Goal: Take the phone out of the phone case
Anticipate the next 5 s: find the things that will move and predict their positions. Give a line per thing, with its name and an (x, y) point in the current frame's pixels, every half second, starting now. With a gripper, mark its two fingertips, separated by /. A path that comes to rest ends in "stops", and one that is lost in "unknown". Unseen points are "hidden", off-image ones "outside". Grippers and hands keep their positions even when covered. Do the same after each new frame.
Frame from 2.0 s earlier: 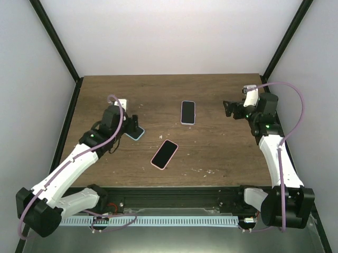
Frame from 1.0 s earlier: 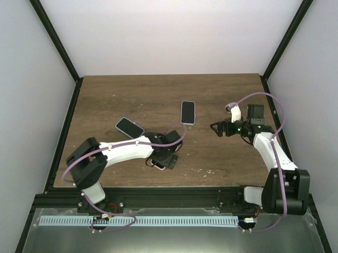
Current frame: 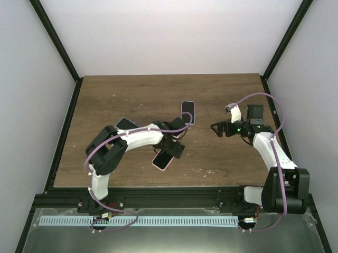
pink phone case: (165, 155) (169, 165) (171, 167) (179, 157) (183, 144) (183, 144) (183, 144) (183, 144) (183, 145) (182, 145) (178, 137)
black phone with magenta edges: (165, 155) (169, 165) (171, 167) (179, 157) (183, 144) (183, 144) (183, 144) (183, 144) (183, 145) (182, 145) (178, 137)
robot's left gripper: (163, 147)/(179, 154) (177, 153)/(191, 166) (160, 179)/(176, 188) (165, 168)/(183, 171) (174, 150)/(193, 151) (143, 146)/(163, 143) (139, 147)/(157, 142) (142, 147)/(159, 142) (146, 147)/(162, 142) (148, 147)/(164, 142) (155, 146)/(170, 141)
robot's right gripper: (211, 126)/(226, 121) (211, 127)/(225, 122) (210, 129)/(224, 124) (210, 129)/(224, 125) (210, 129)/(223, 125) (200, 140)/(207, 128) (187, 152)/(192, 136) (190, 154)/(192, 138) (190, 151)/(193, 135) (190, 154)/(192, 141) (187, 154)/(191, 141)

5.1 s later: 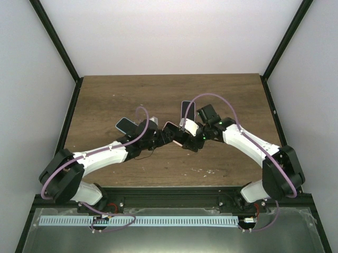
pink phone case: (177, 134) (178, 131) (178, 128) (178, 129) (176, 139) (176, 147) (174, 143) (175, 145) (174, 144) (172, 143) (171, 144)
black phone with magenta edges: (177, 134) (178, 131) (178, 128) (178, 129) (176, 139) (176, 147) (174, 143) (175, 145) (174, 144) (172, 143) (171, 144)
robot's left gripper: (162, 140)/(175, 134) (170, 133)/(175, 130) (174, 128)/(177, 125) (177, 125)/(178, 125) (173, 136)/(173, 137) (176, 142)/(176, 144) (173, 139)/(173, 140) (173, 140)/(173, 140) (172, 139)/(172, 140) (171, 137)/(171, 138) (170, 146)/(170, 147)
robot's right gripper: (183, 147)/(189, 134) (181, 144)/(188, 133) (181, 142)/(189, 131) (183, 144)/(192, 129) (188, 157)/(190, 140) (193, 167)/(190, 152) (190, 164)/(187, 152) (189, 166)/(186, 156) (187, 163)/(185, 158) (187, 160)/(185, 156) (184, 156)/(180, 145)

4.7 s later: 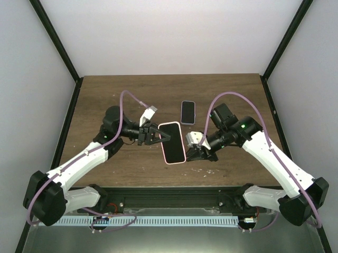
robot's left gripper: (171, 138)/(170, 138) (169, 145)/(169, 145) (167, 140)/(167, 141) (167, 139)/(167, 140) (168, 139)/(168, 140) (168, 139)/(168, 140) (166, 139)/(166, 140) (166, 139)/(166, 140) (167, 139)/(167, 140) (168, 137)/(168, 138) (167, 134)/(167, 135)
robot's right gripper: (187, 159)/(185, 156) (186, 159)/(182, 145) (187, 164)/(184, 152) (184, 161)/(183, 155) (184, 162)/(183, 158) (181, 158)/(180, 156) (185, 166)/(180, 153) (182, 163)/(179, 155) (182, 161)/(180, 157) (181, 160)/(180, 156) (177, 155)/(176, 148)

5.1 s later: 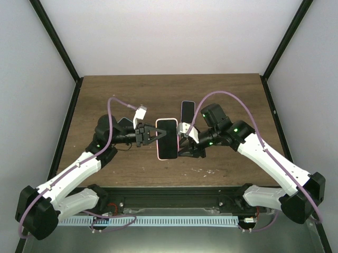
pink phone case: (167, 139) (168, 133) (171, 131) (178, 130) (184, 134) (184, 136) (184, 134) (188, 134) (193, 129) (207, 120) (227, 107)
black phone with magenta edges: (167, 139) (168, 133) (171, 131) (178, 130) (183, 134) (183, 136) (183, 134) (185, 134) (184, 131) (176, 128) (164, 123)
robot's left gripper: (167, 133)/(167, 134) (167, 129)/(167, 129) (171, 127)/(171, 128) (169, 121)/(173, 123) (167, 138)/(178, 142) (179, 141)/(188, 146) (180, 143)/(187, 146) (182, 143)/(183, 144) (181, 141)/(182, 141) (173, 136)/(174, 137) (161, 134)/(162, 135)
robot's right gripper: (176, 154)/(176, 147) (177, 144)/(179, 136) (176, 139)/(176, 135) (178, 138)/(178, 138) (187, 140)/(188, 140) (187, 144)/(188, 144) (186, 142)/(187, 142) (186, 142)/(187, 142) (188, 138)/(189, 138) (207, 128)/(208, 128) (230, 111)/(231, 111)

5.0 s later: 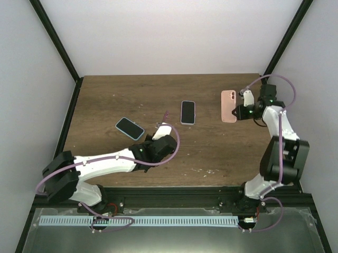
pink phone case: (229, 106) (233, 115) (233, 121) (232, 121) (232, 121) (232, 121) (232, 121) (232, 121) (232, 121) hidden (232, 121)
phone in lavender case: (188, 113) (188, 113) (188, 113) (188, 113) (188, 113) (188, 113) (188, 113) (188, 120) (180, 152) stops
robot's left gripper: (160, 133)/(161, 134) (162, 126)/(163, 127) (164, 126)/(166, 127) (162, 124)/(171, 130) (176, 103)/(194, 108) (177, 108)/(194, 112) (179, 110)/(195, 113) (181, 118)/(194, 122) (174, 149)/(185, 160) (159, 145)/(174, 156) (133, 148)/(151, 147)
robot's right gripper: (233, 112)/(234, 112) (239, 121)/(240, 121) (236, 122)/(242, 122) (238, 115)/(245, 115) (223, 121)/(230, 119) (222, 122)/(228, 120) (221, 122)/(228, 121) (220, 123)/(227, 121) (218, 128)/(223, 119) (198, 148)/(196, 130) (188, 156)/(181, 139)

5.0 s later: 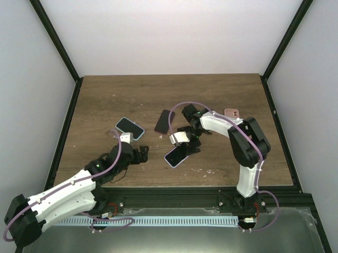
phone in lavender case: (180, 154) (180, 154) (180, 158) (181, 159) (181, 154) (180, 143) (179, 135) (174, 138) (174, 145) (179, 143) (181, 144)
robot's left gripper: (131, 149)/(149, 148) (130, 150)/(148, 149) (135, 146)/(153, 147) (142, 148)/(159, 147) (154, 144)/(169, 140) (168, 136)/(175, 132) (177, 129)/(178, 129) (172, 128)/(173, 128) (174, 140)/(174, 141) (181, 138)/(181, 138) (182, 138)/(182, 139)
robot's right gripper: (187, 156)/(179, 140) (186, 157)/(179, 142) (191, 164)/(185, 150) (187, 167)/(186, 153) (185, 156)/(189, 143) (180, 145)/(188, 134) (180, 143)/(189, 133) (181, 146)/(189, 130) (187, 153)/(189, 139) (189, 162)/(188, 152) (189, 165)/(187, 158)

